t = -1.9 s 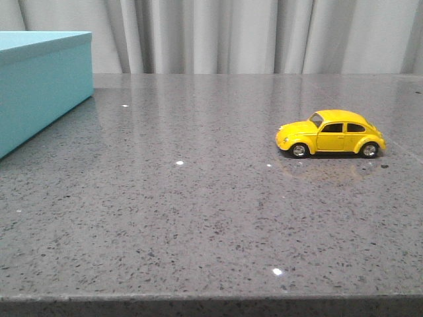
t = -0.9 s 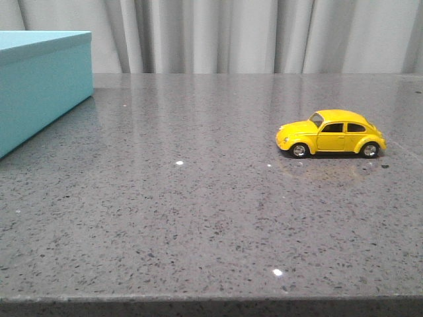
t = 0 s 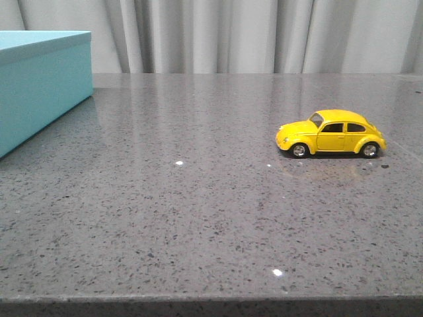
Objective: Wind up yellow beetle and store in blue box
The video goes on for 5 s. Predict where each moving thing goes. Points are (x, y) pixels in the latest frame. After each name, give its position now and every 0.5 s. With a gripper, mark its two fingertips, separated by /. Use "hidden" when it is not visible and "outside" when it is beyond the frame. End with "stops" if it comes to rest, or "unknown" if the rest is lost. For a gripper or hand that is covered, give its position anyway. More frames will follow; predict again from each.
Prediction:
yellow toy beetle car: (330, 134) (330, 134) (330, 134) (330, 134) (330, 134) (330, 134) (329, 134) (335, 134) (358, 134) (380, 134) (347, 132)
robot's right gripper: outside outside outside outside (304, 40)/(343, 51) (296, 82)/(336, 90) (294, 98)/(334, 104) (297, 111)/(337, 116) (336, 110)/(376, 110) (422, 91)/outside outside

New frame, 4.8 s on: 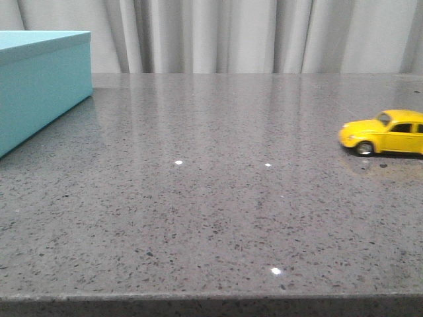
yellow toy beetle car: (393, 133) (277, 130) (236, 128) (217, 127) (217, 127) (217, 127) (220, 106) (225, 64) hidden hidden hidden
robot's left gripper: outside outside outside outside/(144, 4) (200, 69)/(203, 91) (210, 106)/(213, 129) (209, 115)/(211, 128) (188, 8)/(199, 16) outside outside outside

